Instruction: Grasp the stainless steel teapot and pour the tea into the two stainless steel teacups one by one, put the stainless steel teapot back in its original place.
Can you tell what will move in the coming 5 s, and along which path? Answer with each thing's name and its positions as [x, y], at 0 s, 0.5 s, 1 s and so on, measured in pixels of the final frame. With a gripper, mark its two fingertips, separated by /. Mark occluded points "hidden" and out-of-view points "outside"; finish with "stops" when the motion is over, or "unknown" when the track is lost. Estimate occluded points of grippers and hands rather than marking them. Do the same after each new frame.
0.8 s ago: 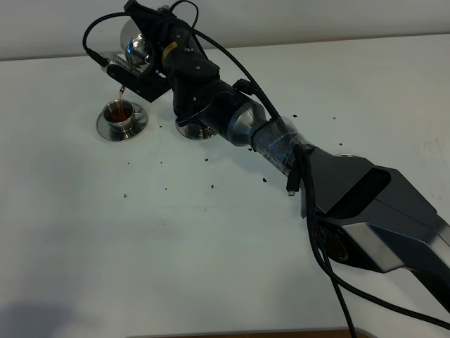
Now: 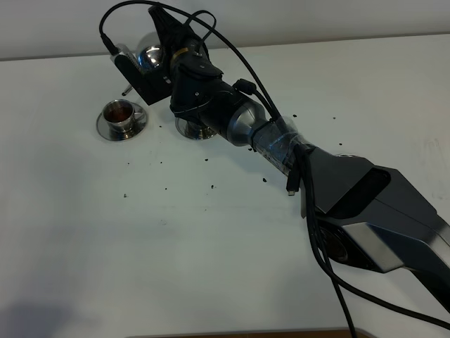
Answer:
stainless steel teapot: [155, 61] [151, 73] [146, 85] [142, 97] [156, 86] [170, 74] [219, 91] [297, 131] [350, 159] [352, 161] [353, 162]
black robot gripper: [174, 58]/[181, 53] [173, 77]/[180, 72] [172, 96]/[179, 91] [171, 115]/[178, 110] [186, 108]/[194, 103] [202, 99]/[210, 94] [249, 120]/[257, 115] [319, 163]/[328, 159] [367, 193]/[377, 189] [367, 194]/[377, 191] [367, 195]/[377, 193]

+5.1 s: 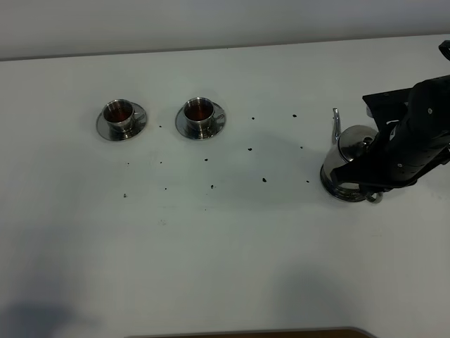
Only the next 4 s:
black robot gripper: [367, 196]/[378, 193] [359, 203]/[394, 196] outside outside outside outside outside outside outside

